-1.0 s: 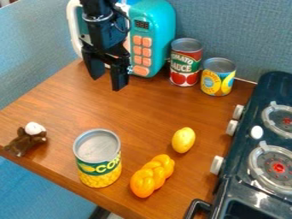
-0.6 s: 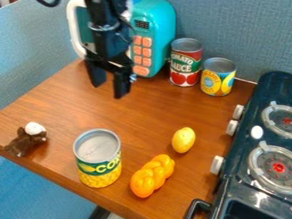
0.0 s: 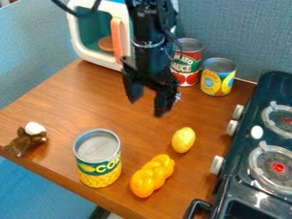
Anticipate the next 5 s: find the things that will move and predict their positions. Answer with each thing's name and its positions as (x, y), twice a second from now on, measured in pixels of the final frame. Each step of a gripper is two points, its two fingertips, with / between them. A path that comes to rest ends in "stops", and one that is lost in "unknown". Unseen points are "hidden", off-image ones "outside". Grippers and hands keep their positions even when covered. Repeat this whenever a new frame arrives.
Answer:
orange braided toy bread: (152, 176) (152, 176) (152, 176) (154, 178) (157, 179) (156, 163) (151, 136) (87, 100) (44, 103) (30, 97) (27, 110)
black robot gripper: (135, 100)/(160, 114) (141, 126)/(167, 142) (145, 147)/(169, 167) (142, 164)/(167, 185) (144, 174)/(168, 196) (144, 156)/(167, 178) (138, 128)/(163, 150) (77, 98)/(101, 111) (35, 101)/(57, 111) (22, 96)/(43, 105) (17, 107)/(38, 116)

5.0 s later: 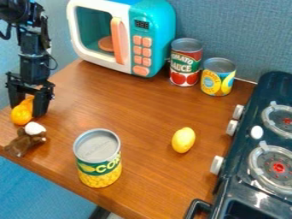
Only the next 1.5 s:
orange braided toy bread: (27, 110) (30, 109) (31, 110) (33, 112)
black robot gripper: (17, 107)/(38, 116) (19, 106)/(41, 113) (16, 103)/(40, 110) (14, 101)/(40, 107)

